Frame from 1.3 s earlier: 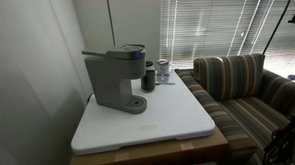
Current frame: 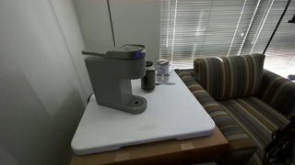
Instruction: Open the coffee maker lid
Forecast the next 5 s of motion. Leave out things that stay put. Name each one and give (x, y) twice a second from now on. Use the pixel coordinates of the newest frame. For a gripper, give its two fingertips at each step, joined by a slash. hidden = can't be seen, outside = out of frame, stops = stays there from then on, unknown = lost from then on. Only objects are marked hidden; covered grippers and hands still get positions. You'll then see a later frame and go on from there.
gripper: outside outside (187, 2)/(171, 1) (177, 17)/(160, 15) (176, 25)/(159, 26) (169, 42)/(154, 43) (169, 49)/(160, 50) (165, 50)/(165, 50) (161, 49)/(161, 49) (152, 52)/(152, 52) (155, 55)/(154, 55)

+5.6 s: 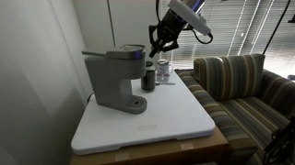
gray coffee maker lid: (126, 52) (126, 52) (126, 52) (126, 49) (125, 49) (125, 47) (124, 44) (122, 41) stops
gripper: (151, 57)/(151, 57) (150, 54)/(150, 54) (149, 55)/(149, 55) (147, 52)/(147, 52) (144, 47)/(144, 47) (142, 44)/(142, 44) (140, 38)/(140, 37) (137, 31)/(136, 31) (130, 19)/(130, 18) (123, 11)/(123, 10) (141, 18)/(140, 18)

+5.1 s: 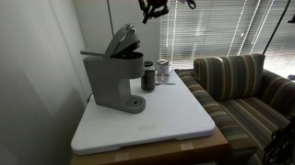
gray coffee maker lid: (122, 41) (122, 41) (122, 40) (121, 40) (120, 39) (120, 38) stops
gripper: (144, 22)/(144, 22) (139, 29)/(139, 29) (135, 29)/(135, 29) (133, 26)/(133, 26) (130, 24)/(130, 24) (125, 20)/(125, 20) (120, 17)/(120, 17) (116, 16)/(116, 16) (119, 17)/(119, 17) (130, 22)/(130, 22) (133, 18)/(133, 18)

